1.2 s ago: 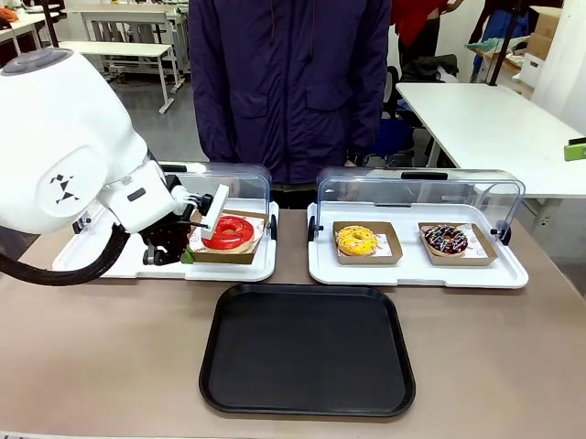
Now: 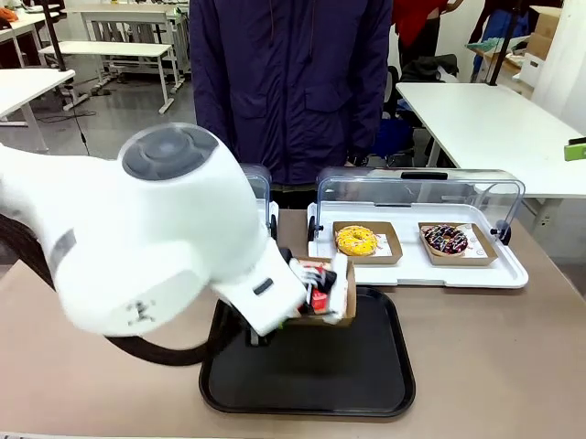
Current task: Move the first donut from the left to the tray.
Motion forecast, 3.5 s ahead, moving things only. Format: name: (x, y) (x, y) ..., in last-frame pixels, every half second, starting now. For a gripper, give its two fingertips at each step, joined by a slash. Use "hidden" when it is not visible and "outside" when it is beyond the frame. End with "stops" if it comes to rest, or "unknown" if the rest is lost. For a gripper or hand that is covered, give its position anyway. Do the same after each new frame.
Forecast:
red donut in cardboard box: (316, 291) (323, 317) (311, 323) (310, 330) (309, 338) stops
robot's left gripper: (279, 322)/(279, 322) (288, 353)/(288, 352) (279, 356)/(279, 355) (281, 371)/(281, 370) (278, 389)/(284, 346) (275, 362)/(279, 318) (263, 356)/(268, 304) (267, 357)/(272, 305)

